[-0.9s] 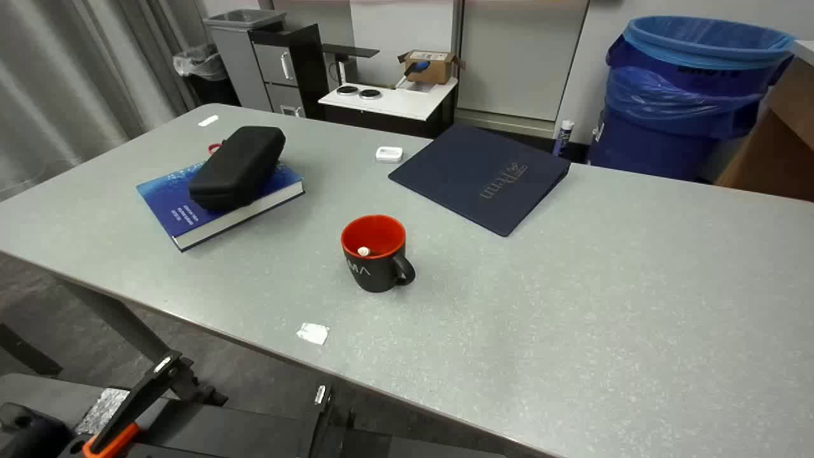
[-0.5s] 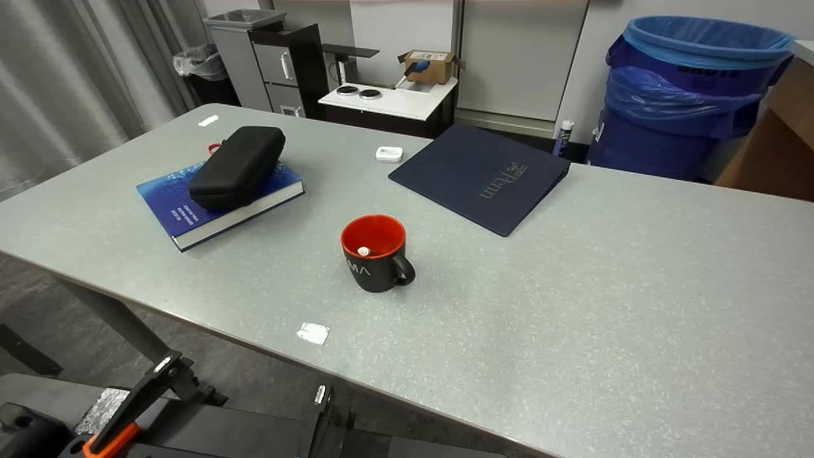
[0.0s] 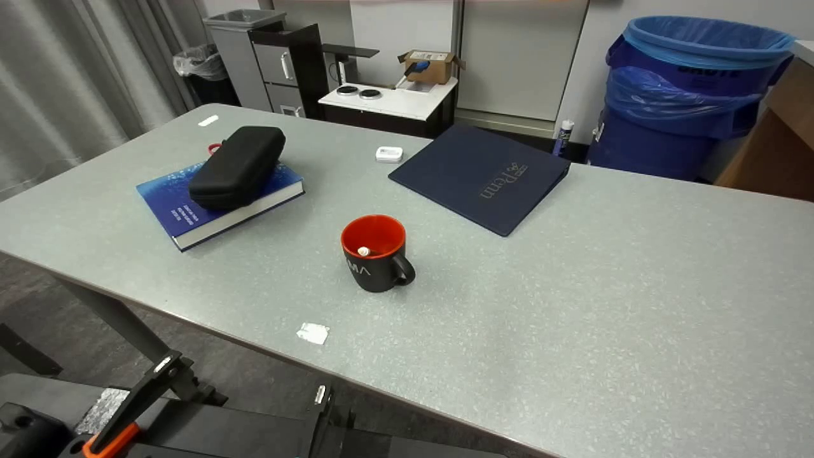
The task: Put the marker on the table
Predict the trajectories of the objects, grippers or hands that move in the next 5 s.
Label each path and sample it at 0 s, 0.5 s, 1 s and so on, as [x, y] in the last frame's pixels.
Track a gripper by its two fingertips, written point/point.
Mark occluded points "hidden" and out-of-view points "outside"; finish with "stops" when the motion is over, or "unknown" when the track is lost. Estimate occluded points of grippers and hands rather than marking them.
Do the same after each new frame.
grey marker with white tip: [369, 254] [369, 254] [369, 254] [369, 254] [369, 254] [369, 254] [369, 254] [370, 254] [370, 253] [362, 218] [363, 174]
gripper: outside [399, 47]/[296, 70] [392, 139]/[300, 159] [392, 165]/[305, 183] [397, 230]/[321, 240] [403, 251]/[329, 258] [405, 254]/[339, 259] [384, 265]/[360, 266] [377, 264]/[370, 264] [371, 237]/[363, 239] [369, 160]/[361, 163]

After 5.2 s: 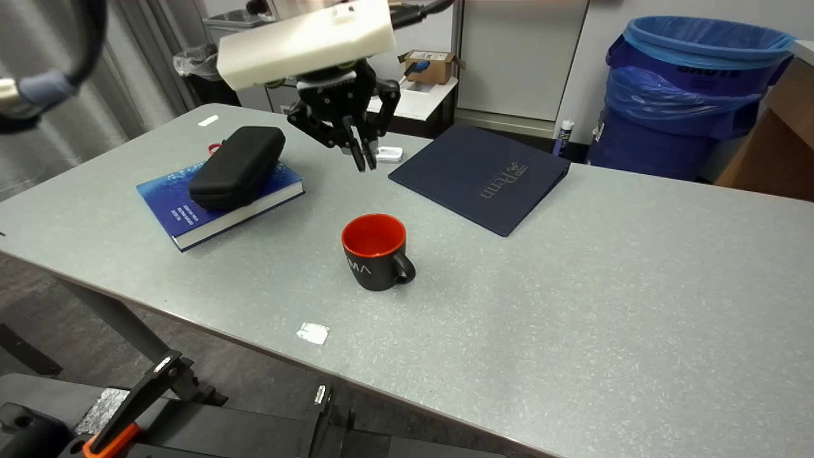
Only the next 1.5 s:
grey marker with white tip: [365, 158] [350, 190] [344, 199] [339, 200]
gripper: [371, 163]/[364, 165] [353, 197]/[348, 198] [359, 207]/[336, 210] [369, 186]/[320, 192]

